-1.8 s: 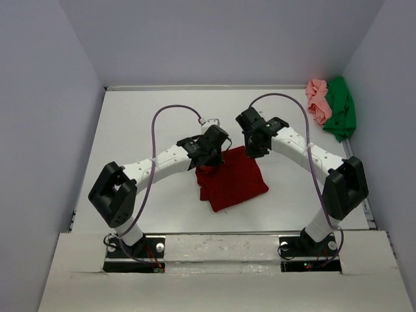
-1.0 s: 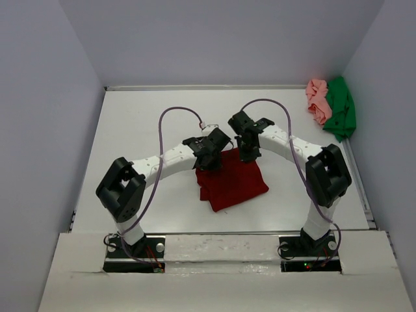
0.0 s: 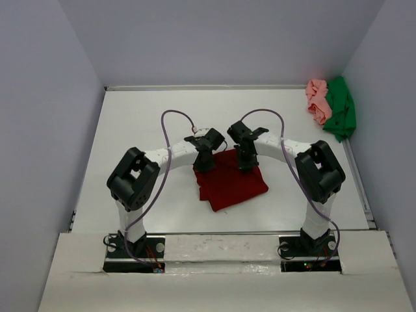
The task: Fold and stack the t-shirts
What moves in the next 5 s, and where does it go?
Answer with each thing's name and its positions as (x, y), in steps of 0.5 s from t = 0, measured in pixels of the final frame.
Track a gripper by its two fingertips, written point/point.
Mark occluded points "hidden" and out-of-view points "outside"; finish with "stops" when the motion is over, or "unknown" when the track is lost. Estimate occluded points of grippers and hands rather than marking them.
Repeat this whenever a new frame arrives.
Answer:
robot's left gripper: (205, 170)/(205, 170) (192, 161)/(192, 161) (192, 152)/(192, 152) (185, 186)/(201, 184) (192, 197)/(207, 193) (200, 193)/(200, 193) (210, 187)/(210, 187) (217, 181)/(217, 181) (209, 176)/(209, 176) (201, 182)/(201, 182) (186, 177)/(195, 175)
robot's right gripper: (244, 171)/(244, 171) (243, 172)/(243, 172) (242, 156)/(242, 156) (252, 164)/(252, 164) (255, 158)/(255, 158) (256, 171)/(256, 171) (259, 176)/(259, 176) (256, 185)/(256, 185) (254, 185)/(254, 185) (253, 182)/(253, 182) (252, 183)/(252, 183)

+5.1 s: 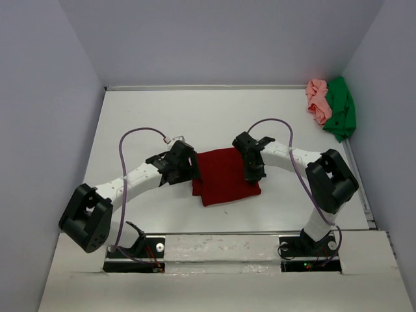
folded red t-shirt: (225, 176) (225, 176) (225, 176) (228, 174) (230, 172) (233, 170) (218, 164) (207, 149) (196, 133) (171, 122) (146, 114)
robot's left gripper: (182, 179)/(198, 175) (189, 195)/(204, 189) (198, 191)/(211, 185) (202, 185)/(214, 180) (209, 182)/(214, 180) (213, 179)/(214, 179) (195, 172)/(196, 172) (185, 154)/(186, 154) (174, 137)/(175, 136) (145, 124)/(146, 124) (124, 121)/(125, 121)
robot's right gripper: (252, 183)/(252, 183) (252, 182)/(252, 182) (252, 181)/(252, 181) (252, 181)/(252, 181) (252, 181)/(252, 181) (252, 181)/(252, 181) (254, 165)/(254, 165) (264, 147)/(264, 147) (272, 149)/(272, 149) (275, 150)/(275, 150) (279, 152)/(279, 152)

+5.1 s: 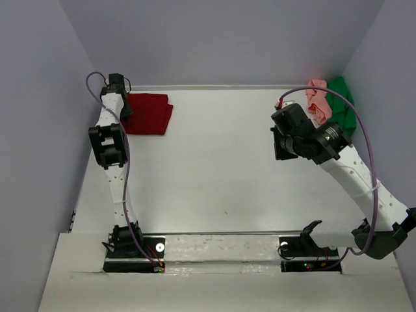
folded red t-shirt: (144, 114) (133, 112) (128, 111) (127, 110) stops
robot's left gripper: (122, 121)/(123, 121) (110, 119)/(110, 118) (107, 119)/(108, 119) (96, 120)/(111, 115) (102, 109)/(118, 105) (123, 97)/(124, 96) (145, 123)/(145, 123) (147, 132)/(147, 132) (149, 131)/(149, 131) (151, 129)/(151, 129) (203, 139)/(215, 138)
robot's right gripper: (279, 152)/(279, 152) (280, 153)/(280, 153) (280, 152)/(280, 152) (279, 155)/(279, 155) (276, 159)/(276, 159) (275, 161)/(275, 161) (279, 162)/(279, 162) (280, 162)/(280, 162) (280, 163)/(280, 163) (281, 164)/(281, 164) (274, 160)/(274, 160)

